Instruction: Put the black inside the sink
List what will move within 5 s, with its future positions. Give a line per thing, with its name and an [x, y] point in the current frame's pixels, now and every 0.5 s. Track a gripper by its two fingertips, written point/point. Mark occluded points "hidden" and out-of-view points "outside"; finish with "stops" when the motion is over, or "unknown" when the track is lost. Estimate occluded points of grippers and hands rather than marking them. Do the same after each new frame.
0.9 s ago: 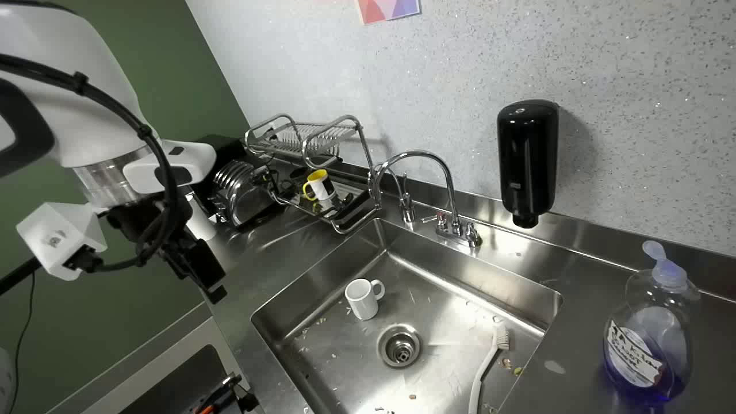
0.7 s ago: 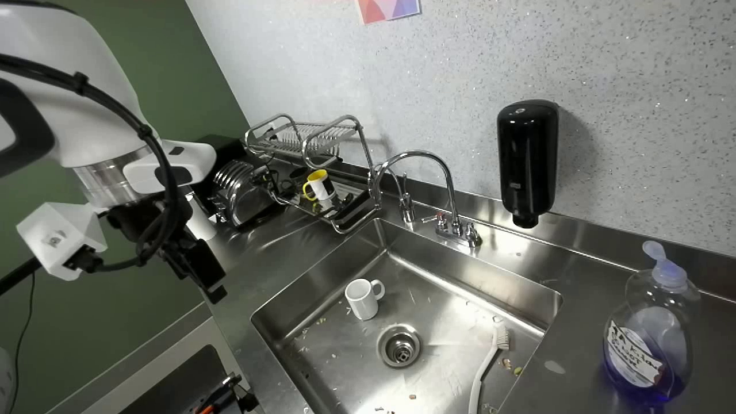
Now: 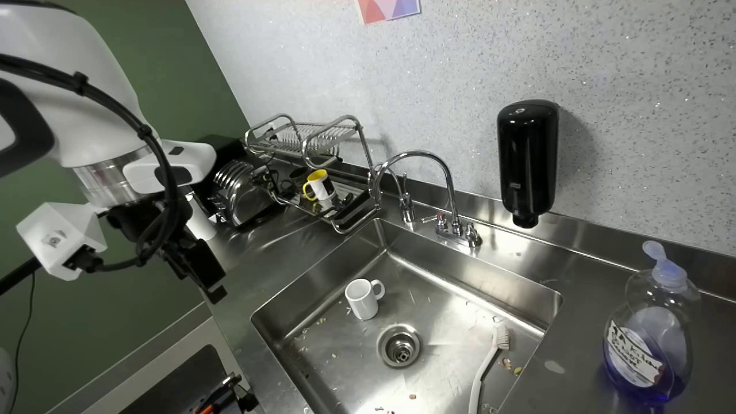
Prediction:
gripper: [221, 295]/[190, 275] [227, 280]/[196, 264] [249, 230]/[225, 223] [260, 233]/[238, 227] [272, 222]/[254, 210] [306, 218]/[292, 206] [314, 221]/[300, 209] [305, 225]/[292, 212] [306, 222]/[294, 211] [313, 223]/[302, 211] [319, 224]/[310, 215]

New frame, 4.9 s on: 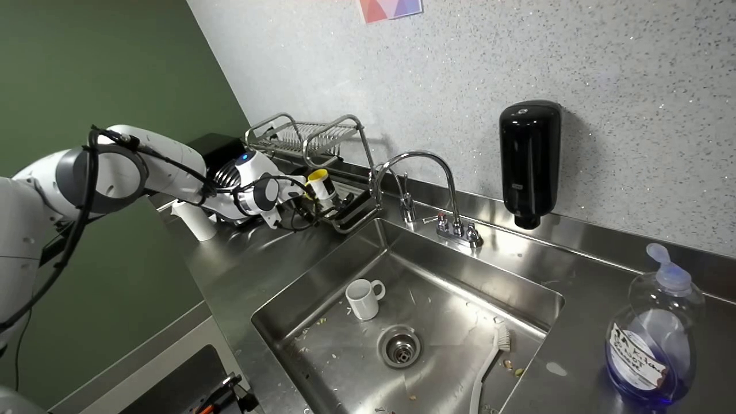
black serving spoon: [333, 207] [332, 205] [328, 203] [322, 203] [325, 211] [336, 230] [347, 248] [372, 278] [398, 309] [425, 341] [428, 356]
gripper: [318, 224]/[309, 214] [316, 219]/[312, 216] [315, 217]/[313, 215] [303, 221]/[301, 219] [309, 225]/[308, 221] [325, 249]/[324, 244] [323, 266]/[322, 260] [342, 290]/[343, 283] [355, 320]/[357, 313] [390, 342]/[391, 335] [401, 361]/[403, 354]

